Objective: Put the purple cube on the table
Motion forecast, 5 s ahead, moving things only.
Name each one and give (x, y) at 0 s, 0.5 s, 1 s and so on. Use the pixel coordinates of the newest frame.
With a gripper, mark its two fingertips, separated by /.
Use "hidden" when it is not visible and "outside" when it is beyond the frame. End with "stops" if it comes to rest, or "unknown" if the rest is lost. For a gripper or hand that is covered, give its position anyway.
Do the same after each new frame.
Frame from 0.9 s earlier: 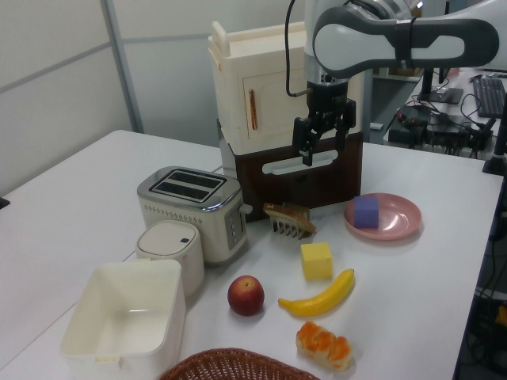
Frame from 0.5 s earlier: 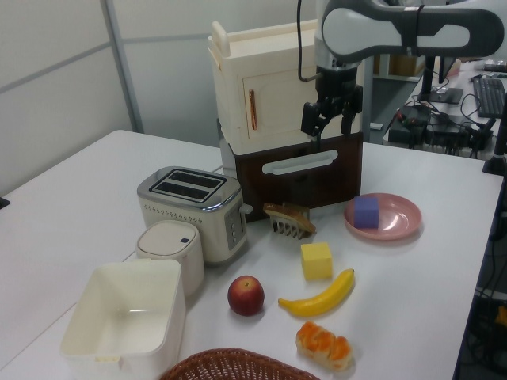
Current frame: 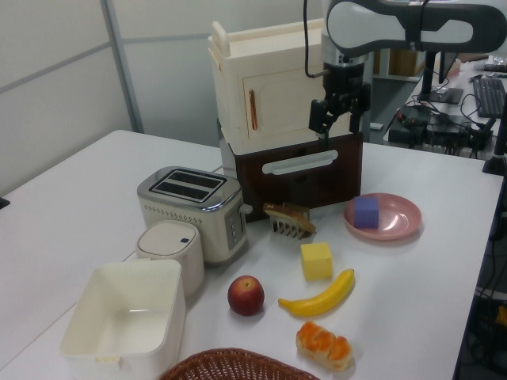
gripper: (353, 133)/(324, 147) (405, 140)/(373, 148) (379, 176)/(348, 182) (369, 184)/(336, 185) (372, 188)/(338, 184) (386, 193)/(352, 189) (392, 200)/(359, 198) (390, 202)/(356, 200) (387, 202)/(353, 200) (380, 211)/(348, 210) (373, 212)/(352, 212)

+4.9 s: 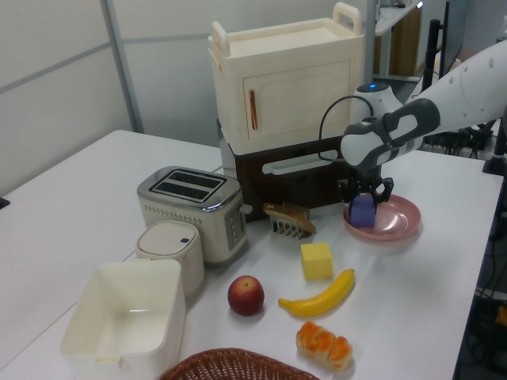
purple cube: (363, 211) (343, 190) (309, 191) (291, 195) (277, 205) (243, 263) (238, 272) stops
gripper: (374, 212)/(352, 212) (354, 192)/(332, 192) (319, 187)/(296, 190) (305, 197)/(283, 201) (289, 192)/(265, 197) (294, 188)/(259, 195) (303, 174)/(268, 181) (329, 129)/(299, 142) (319, 138)/(290, 152) stops

